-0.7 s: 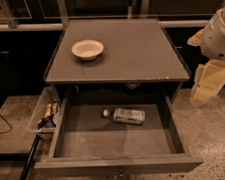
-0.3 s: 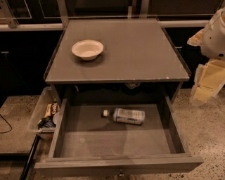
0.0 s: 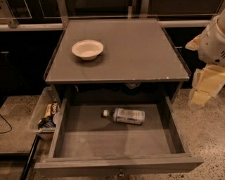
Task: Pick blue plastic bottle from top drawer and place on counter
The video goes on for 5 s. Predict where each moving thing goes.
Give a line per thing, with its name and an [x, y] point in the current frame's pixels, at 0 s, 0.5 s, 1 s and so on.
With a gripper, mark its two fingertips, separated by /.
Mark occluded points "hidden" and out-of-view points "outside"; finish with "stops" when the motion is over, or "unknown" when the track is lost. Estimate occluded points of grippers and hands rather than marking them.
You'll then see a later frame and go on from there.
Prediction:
robot gripper: [194, 108]/[186, 47] [187, 117]/[178, 60] [178, 121]/[172, 67] [169, 125]/[167, 73] [161, 129]/[163, 82] [153, 133]/[157, 90] [145, 136]/[149, 95] [138, 137]/[142, 100] [135, 136]/[138, 103] [132, 132]/[134, 108] [130, 126]/[133, 110]

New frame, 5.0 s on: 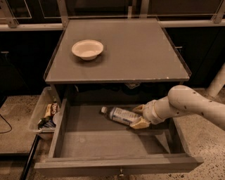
plastic bottle with blue label: [123, 116] [125, 114] [128, 116] [132, 115] [139, 104] [142, 90] [145, 77] [143, 66] [140, 56] [137, 50] [134, 52]
robot gripper: [130, 126]/[133, 110] [132, 124]/[134, 108] [136, 125]/[137, 109] [142, 124]/[142, 107] [149, 114]/[149, 95] [153, 101]/[153, 81] [157, 89]/[157, 68] [154, 77]/[155, 58] [151, 66]/[152, 49] [147, 59]/[149, 44] [143, 60]/[146, 46]

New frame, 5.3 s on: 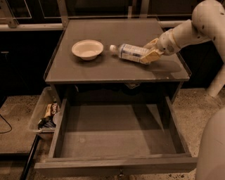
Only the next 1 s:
robot gripper: [141, 60]/[143, 47] [140, 62]/[143, 49] [140, 65]/[142, 51]

